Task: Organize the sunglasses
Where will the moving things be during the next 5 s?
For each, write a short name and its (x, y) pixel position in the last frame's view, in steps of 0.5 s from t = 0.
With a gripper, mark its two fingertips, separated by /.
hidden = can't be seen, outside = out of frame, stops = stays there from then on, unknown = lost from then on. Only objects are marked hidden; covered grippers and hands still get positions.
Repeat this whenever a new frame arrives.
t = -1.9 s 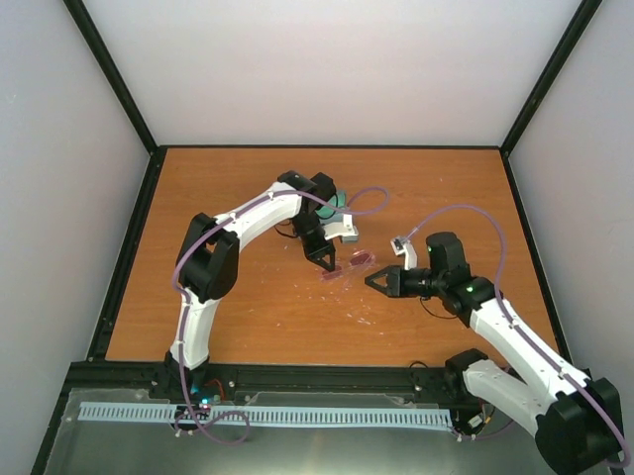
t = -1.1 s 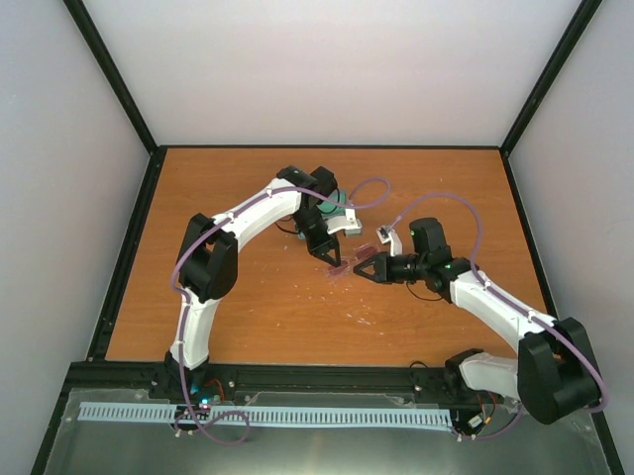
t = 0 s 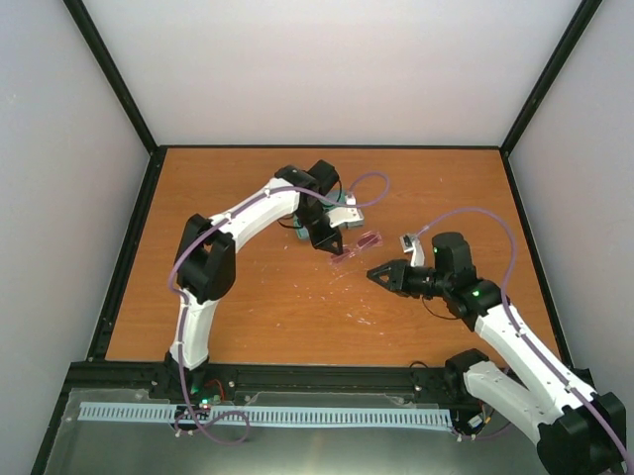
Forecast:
pink sunglasses: (356, 248) (335, 213) hidden hidden hidden hidden hidden hidden (308, 228) (299, 222) (303, 225)
robot's left gripper: (339, 252)/(340, 253) (318, 214)/(319, 216) (309, 214)/(310, 216) (311, 215)/(312, 217) (309, 209)/(310, 211) (305, 217)/(305, 219) (302, 218)/(303, 220) (294, 236)/(294, 238) (290, 223)/(290, 224) (284, 215)/(284, 217) (289, 216)/(289, 218)
robot's right gripper: (369, 272)/(374, 274) (405, 241)/(408, 252) (398, 209)/(403, 221) (379, 204)/(379, 204) (356, 203)/(360, 208) (342, 187)/(346, 191) (333, 201)/(335, 203) (334, 219)/(336, 222) (341, 226)/(344, 229) (360, 220)/(363, 223) (362, 217)/(365, 220)

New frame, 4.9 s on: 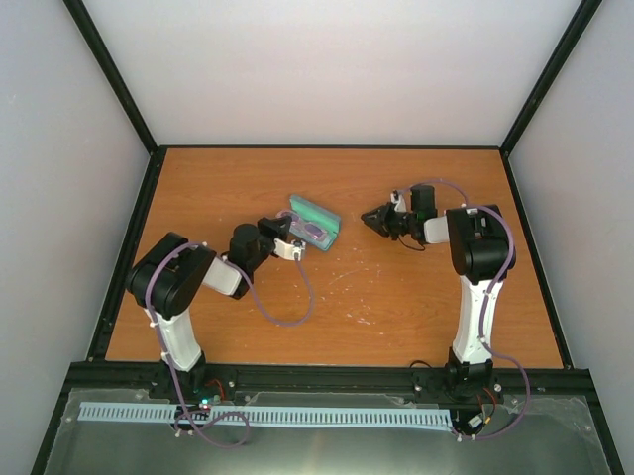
robot's left gripper: (289, 217)/(289, 218) (291, 213)/(291, 214) (292, 221)/(292, 222) (293, 216)/(293, 218) (291, 218)/(290, 225) (281, 204)/(280, 220) (269, 197)/(269, 198) (265, 246)/(265, 246) (281, 243)/(281, 243) (286, 233)/(286, 233) (288, 232)/(288, 233)
robot's right gripper: (362, 217)/(364, 221) (363, 215)/(366, 218) (364, 215)/(366, 218) (365, 217)/(367, 221) (365, 219)/(367, 222) (365, 219)/(367, 223) (357, 205)/(359, 207) (346, 212)/(347, 215) stops

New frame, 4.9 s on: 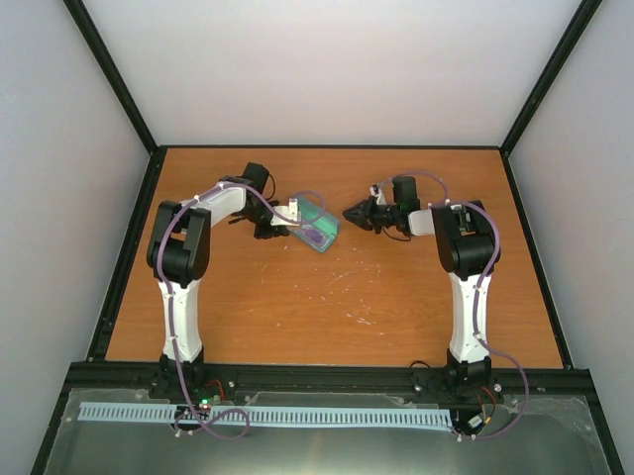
robot's left gripper: (287, 234)/(287, 234) (289, 228)/(289, 228) (290, 227)/(290, 228) (294, 226)/(294, 226) (298, 228)/(298, 229) (302, 232)/(302, 233) (305, 234)/(304, 234) (301, 221)/(301, 223) (287, 247)/(287, 248) (291, 235)/(291, 235) (289, 233)/(290, 233)
robot's right gripper: (343, 214)/(345, 217) (343, 214)/(345, 217) (343, 215)/(345, 218) (343, 215)/(345, 218) (343, 217)/(345, 220) (343, 218)/(345, 221) (343, 218)/(345, 220) (343, 214)/(344, 217) (336, 186)/(337, 186) (321, 201)/(321, 201) (317, 212)/(318, 213)

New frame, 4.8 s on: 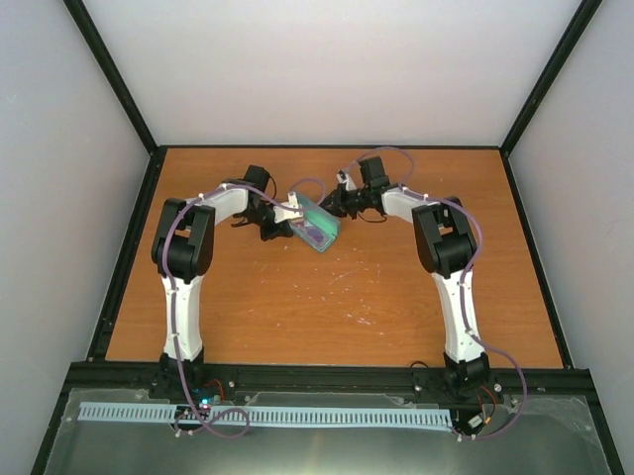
pink sunglasses: (310, 231) (297, 229) (298, 229) (296, 230) (295, 230) (294, 230) (293, 230) (293, 230) (293, 230) (293, 230) hidden
gray glasses case with green lining: (313, 223) (302, 228) (301, 229) (299, 229) (298, 229) (297, 229) (296, 229) (296, 229) (296, 229) (298, 230) (299, 233)
robot's left gripper: (290, 235)/(290, 235) (292, 221)/(292, 221) (294, 218)/(294, 219) (276, 216)/(276, 216) (279, 218)/(279, 219) (283, 221)/(284, 221) (285, 223)/(285, 223) (284, 225)/(284, 225) (284, 228)/(284, 229) (285, 228)/(285, 229) (289, 230)/(289, 230)
robot's right gripper: (317, 208)/(317, 208) (317, 220)/(318, 220) (319, 212)/(320, 212) (318, 213)/(318, 213) (312, 216)/(312, 216) (314, 220)/(315, 220) (310, 219)/(310, 219) (310, 220)/(311, 220) (306, 219)/(307, 219) (302, 223)/(303, 223) (295, 231)/(295, 231)

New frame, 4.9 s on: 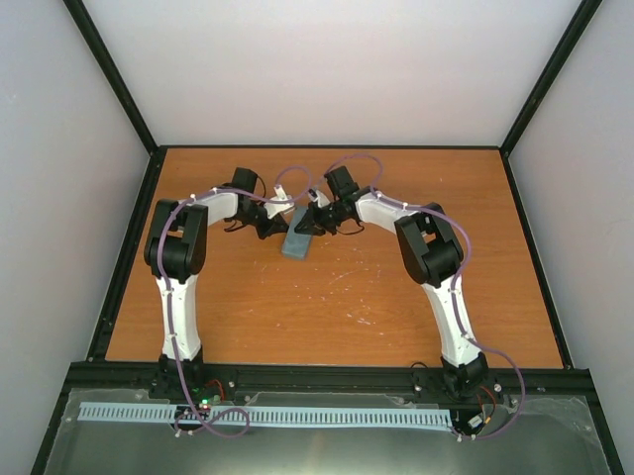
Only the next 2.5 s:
gray glasses case with green lining: (299, 233) (300, 234) (304, 236) (309, 237) (314, 238) (317, 238)
robot's left gripper: (289, 230)/(289, 230) (290, 231)/(290, 231) (295, 243)/(295, 243) (294, 245)/(294, 245) (267, 202)/(280, 223) (270, 199)/(284, 222)
robot's right gripper: (295, 231)/(296, 232) (301, 235)/(301, 235) (332, 229)/(333, 230) (335, 235)/(336, 235) (350, 234)/(354, 235) (357, 243)/(360, 244)

